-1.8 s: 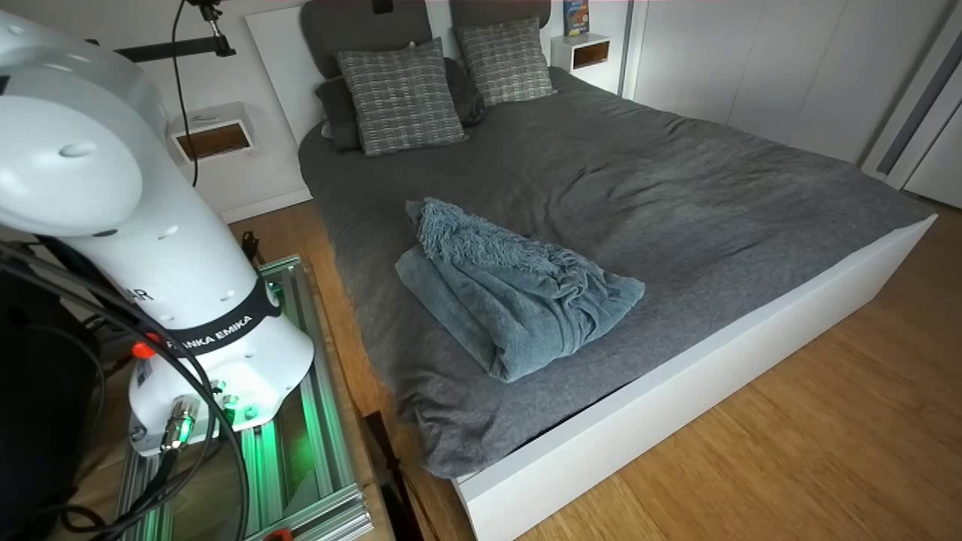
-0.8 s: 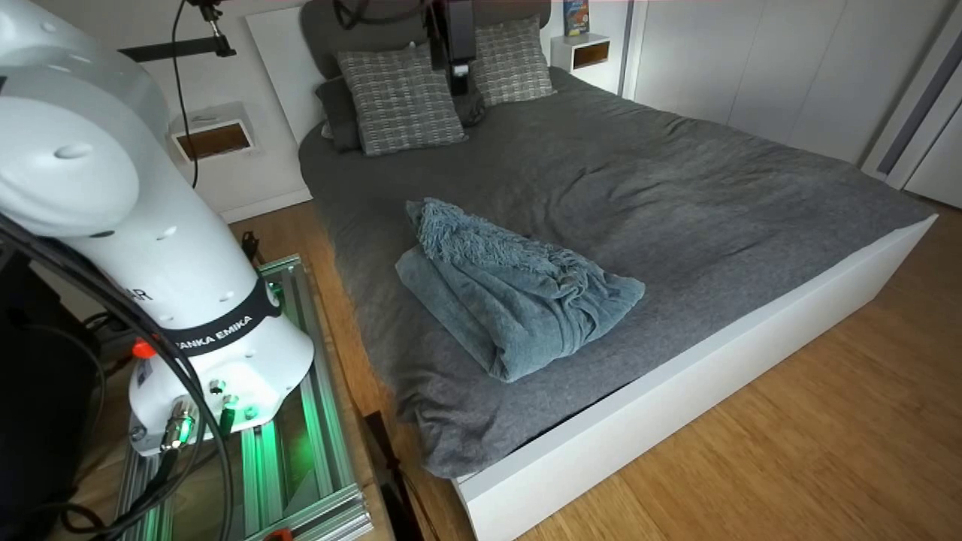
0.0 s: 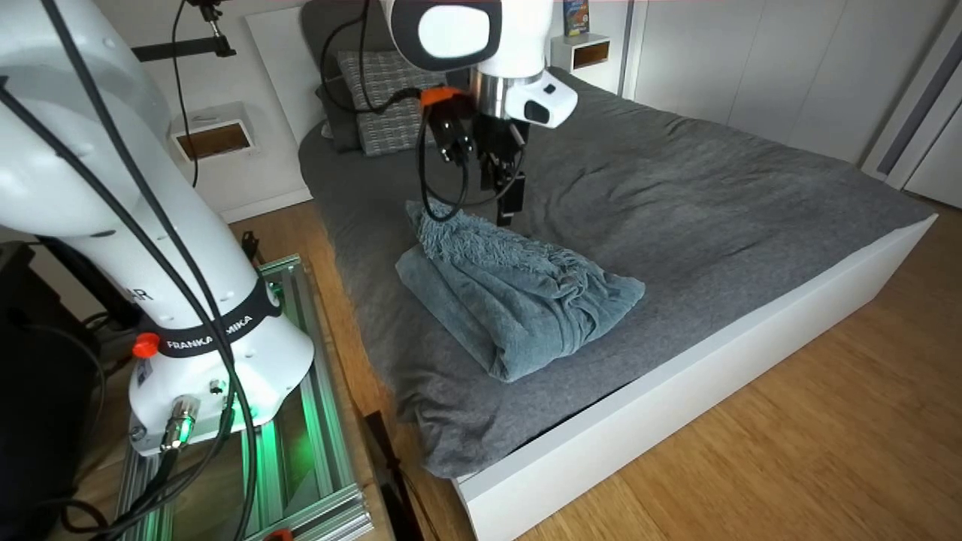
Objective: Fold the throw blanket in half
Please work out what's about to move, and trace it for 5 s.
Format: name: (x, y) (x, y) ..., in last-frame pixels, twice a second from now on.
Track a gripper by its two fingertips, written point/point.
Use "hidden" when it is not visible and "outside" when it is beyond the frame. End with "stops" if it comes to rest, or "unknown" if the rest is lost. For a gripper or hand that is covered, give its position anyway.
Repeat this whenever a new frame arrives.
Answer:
gripper: (505, 225)/(489, 192) (508, 277)/(496, 240) (511, 284)/(498, 248) (530, 309)/(516, 271) (553, 339)/(537, 300) (563, 353)/(545, 315) (564, 353)/(546, 315) (568, 355)/(550, 317) (566, 358)/(548, 321) (557, 349)/(545, 323) (561, 327)/(555, 314)

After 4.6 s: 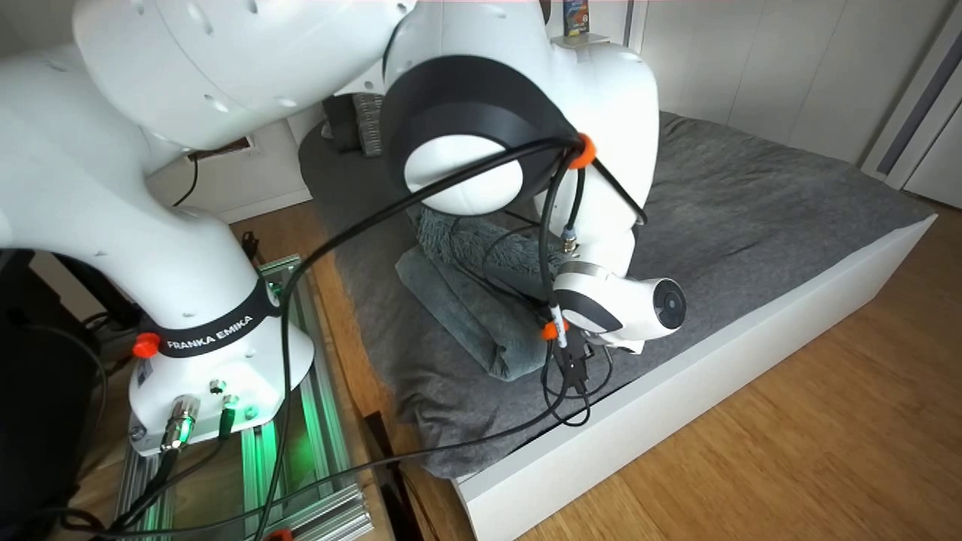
blue-grey fringed throw blanket: (508, 290) (516, 288) (532, 295) (555, 311) (573, 319) (571, 307) (553, 284) (536, 273) (523, 270) (516, 270) (514, 272)
gripper: (556, 346)/(546, 323) (563, 322)/(558, 311) (591, 319)/(585, 308) (627, 335)/(619, 323) (662, 341)/(653, 329) (640, 294)/(628, 284) (563, 242)/(552, 234) (506, 244)/(496, 236) (480, 254)/(471, 247) (467, 259)/(459, 253) (472, 260)/(454, 245)

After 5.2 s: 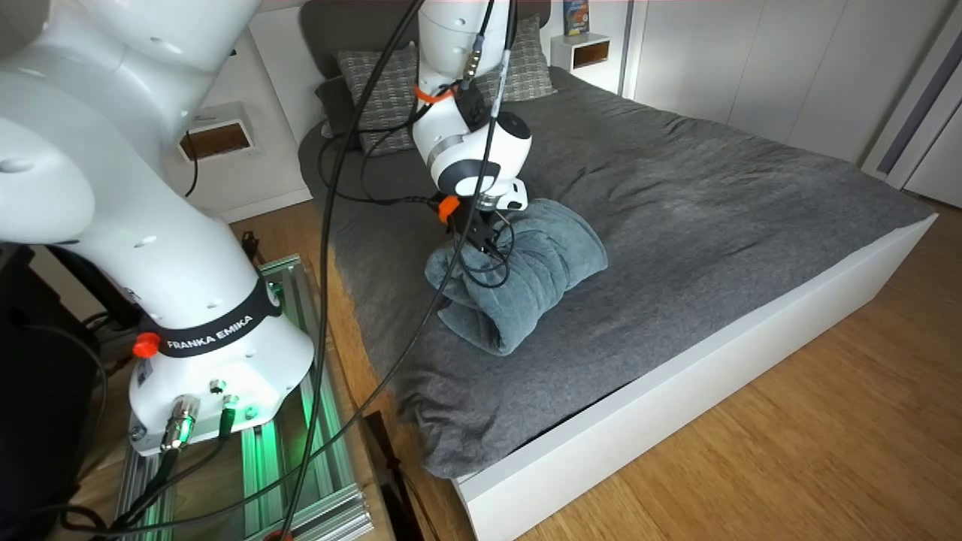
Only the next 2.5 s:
gripper: (474, 255)/(451, 235) (474, 240)/(447, 213) (487, 216)/(458, 184) (506, 219)/(477, 184) (516, 216)/(484, 185) (518, 209)/(485, 187)

